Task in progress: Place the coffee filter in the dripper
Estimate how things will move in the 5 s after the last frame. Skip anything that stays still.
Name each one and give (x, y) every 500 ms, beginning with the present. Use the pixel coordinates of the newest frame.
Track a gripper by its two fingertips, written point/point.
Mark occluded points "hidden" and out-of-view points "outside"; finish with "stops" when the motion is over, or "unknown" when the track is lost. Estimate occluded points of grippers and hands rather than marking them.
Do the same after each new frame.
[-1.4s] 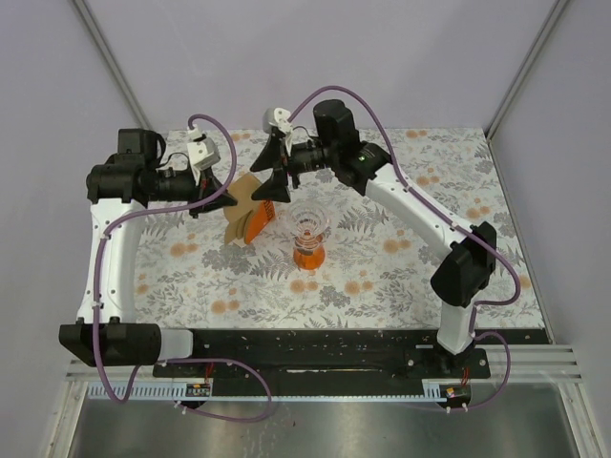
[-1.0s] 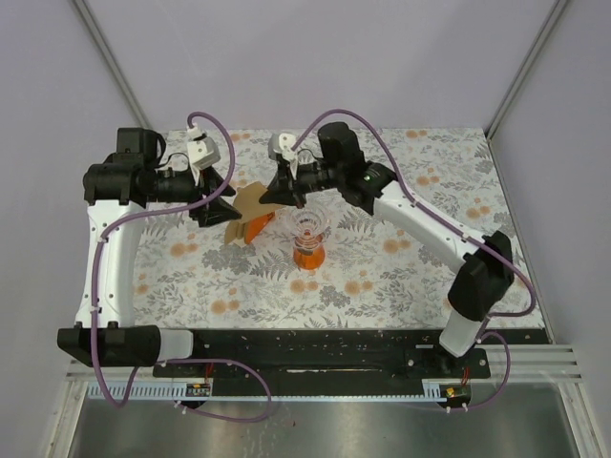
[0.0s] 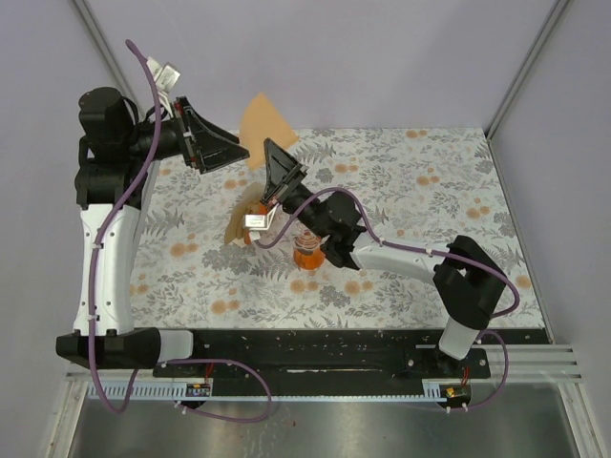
brown paper coffee filter: (264, 130) (262, 131) (261, 131) (260, 140) (262, 163) (268, 193) (269, 200) (271, 197) (274, 190) stops
robot's left gripper: (238, 139)/(247, 150) (233, 136)/(246, 142) (244, 141)/(248, 143) (247, 145)/(247, 145) (249, 172)/(249, 172) (251, 198)/(251, 198) (244, 179)/(252, 214) (237, 157)/(248, 194) (225, 171)/(234, 192) (235, 186)/(237, 191) (237, 187)/(240, 197)
robot's right gripper: (265, 141)/(265, 141) (261, 145)/(261, 145) (261, 144)/(261, 144) (262, 155)/(269, 140) (277, 178)/(294, 129) (277, 209)/(279, 179) (274, 205)/(274, 205) (278, 199)/(278, 199) (281, 192)/(281, 192) stops

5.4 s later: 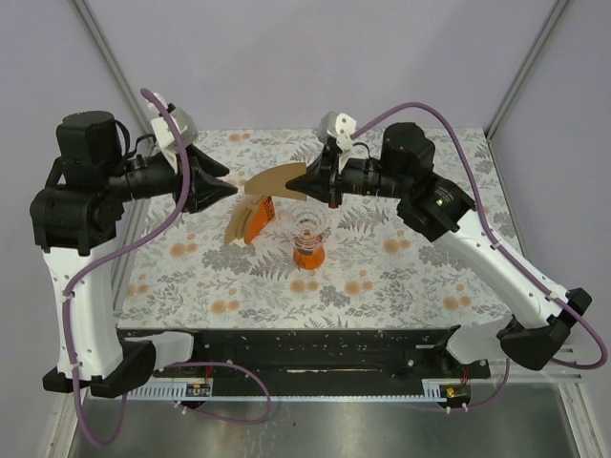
brown paper coffee filter: (280, 181) (280, 160) (261, 156) (262, 154) (260, 153) (256, 153) (251, 151) (252, 169) (257, 179) (264, 188) (279, 200)
robot's left gripper: (229, 170)/(237, 187) (231, 142)/(246, 155) (234, 144)/(249, 148) (235, 142)/(248, 146) (245, 151)/(249, 151) (248, 151)/(248, 151) (236, 144)/(236, 144) (241, 161)/(241, 161) (242, 171)/(242, 171) (226, 157)/(238, 179) (247, 174)/(251, 205)
robot's right gripper: (286, 183)/(286, 183) (283, 163)/(283, 163) (269, 157)/(269, 157) (275, 150)/(275, 150) (265, 157)/(265, 157) (260, 168)/(262, 148) (274, 199)/(279, 162) (291, 165)/(307, 121) (264, 186)/(268, 169) (283, 204)/(283, 204) (297, 205)/(297, 205)

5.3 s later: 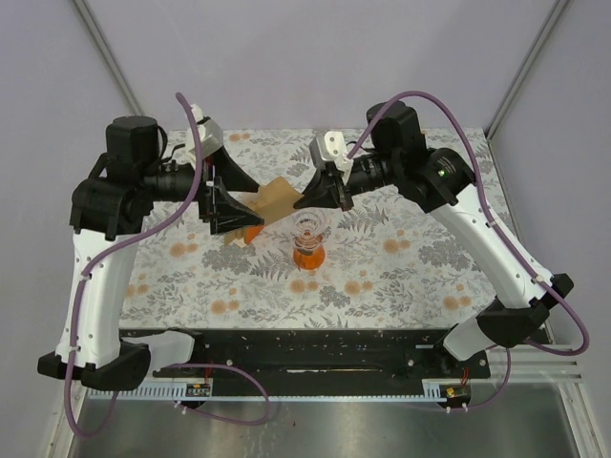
brown paper coffee filter: (275, 200) (277, 195) (276, 197) (275, 200) (274, 202) (275, 200) (276, 198) (278, 201) (280, 206) (283, 211) (284, 212)
robot's left gripper: (261, 188)/(265, 218) (264, 202)/(264, 202) (252, 181)/(257, 206) (257, 181)/(258, 184) (261, 188)/(261, 188) (259, 184)/(259, 184) (257, 179)/(257, 179) (254, 181)/(259, 209) (256, 184)/(259, 212) (266, 197)/(266, 201) (267, 200)/(268, 206)

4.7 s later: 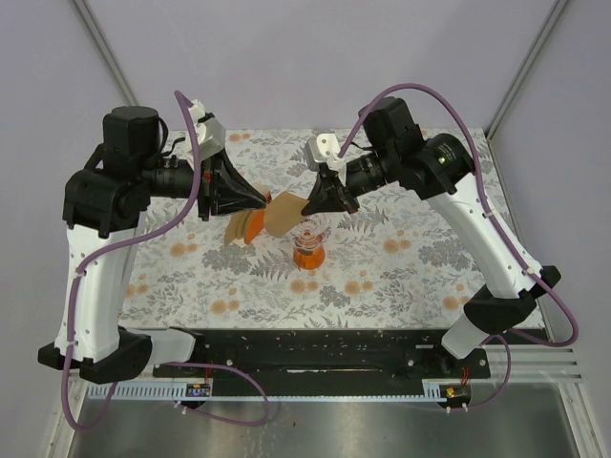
brown paper coffee filter: (284, 213) (284, 212) (284, 209) (283, 206) (283, 203) (278, 200) (277, 195) (278, 192) (275, 190) (272, 188) (272, 185)
robot's left gripper: (267, 201)/(267, 202) (268, 203)/(268, 206) (267, 203)/(267, 203) (265, 194)/(265, 194) (267, 196)/(267, 196) (271, 207)/(271, 207) (268, 196)/(268, 196) (269, 196)/(269, 196) (266, 183)/(267, 184) (265, 178)/(267, 182) (259, 172)/(264, 179)
robot's right gripper: (301, 213)/(301, 213) (301, 211)/(301, 211) (301, 211)/(301, 211) (300, 211)/(300, 211) (300, 210)/(300, 210) (289, 192)/(289, 192) (288, 194)/(288, 194) (285, 182)/(285, 182) (282, 177)/(282, 177) (282, 179)/(282, 179) (281, 174)/(281, 174)

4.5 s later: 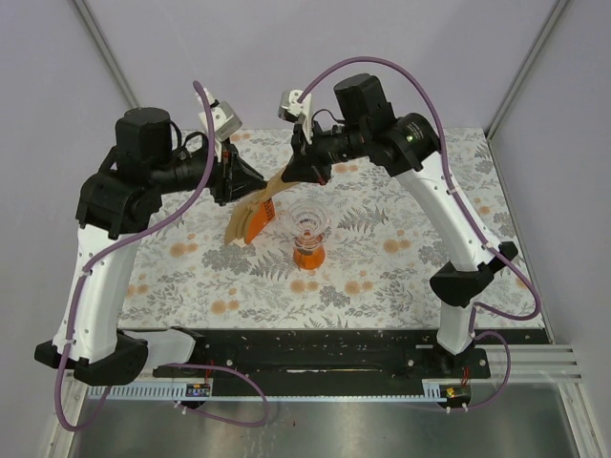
brown paper coffee filter: (272, 188) (272, 185) (272, 181) (272, 182) (273, 183) (271, 182) (260, 176) (235, 164) (220, 158) (218, 157) (215, 164)
robot's left gripper: (264, 178)/(267, 182) (258, 172)/(263, 179) (250, 161)/(258, 171) (251, 160)/(262, 175) (247, 158)/(260, 178) (250, 161)/(260, 176) (259, 174)/(259, 174) (233, 158)/(233, 158) (212, 150)/(212, 150) stops
robot's right gripper: (282, 179)/(282, 179) (281, 174)/(281, 174) (280, 175)/(280, 175) (279, 176)/(279, 176) (279, 177)/(279, 177) (278, 178)/(278, 178) (277, 181)/(278, 177) (282, 155)/(305, 133) (223, 159)/(238, 142) (212, 166)/(223, 153) (215, 159)/(223, 150)

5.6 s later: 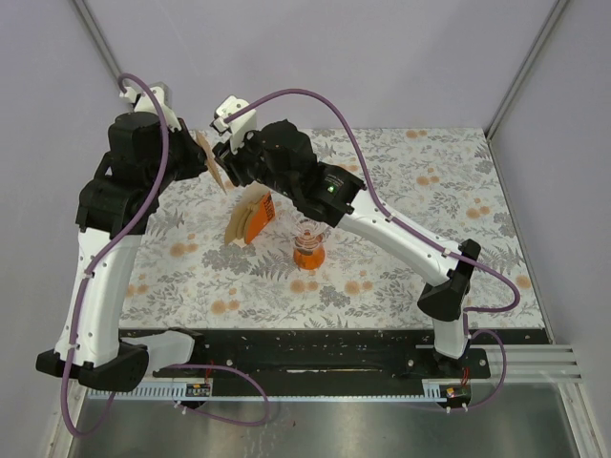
brown paper coffee filter: (210, 161) (208, 159) (206, 161) (207, 161) (217, 161) (227, 160) (235, 142) (245, 121) (253, 116) (258, 118) (260, 118)
robot's left gripper: (205, 152)/(205, 152) (205, 150)/(205, 150) (205, 150)/(205, 150) (209, 152)/(209, 152) (211, 152)/(211, 152) (211, 154)/(211, 154) (198, 148)/(234, 151) (214, 141)/(249, 154) (229, 133)/(264, 148) (234, 130)/(256, 139) (237, 124)/(244, 126)
robot's right gripper: (215, 159)/(227, 147) (208, 164)/(221, 149) (212, 164)/(221, 154) (211, 162)/(222, 151) (214, 154)/(219, 149) (229, 140)/(229, 140) (247, 124)/(247, 124) (255, 118)/(255, 118) (262, 117)/(262, 117) (260, 124)/(260, 124) (259, 127)/(259, 127)

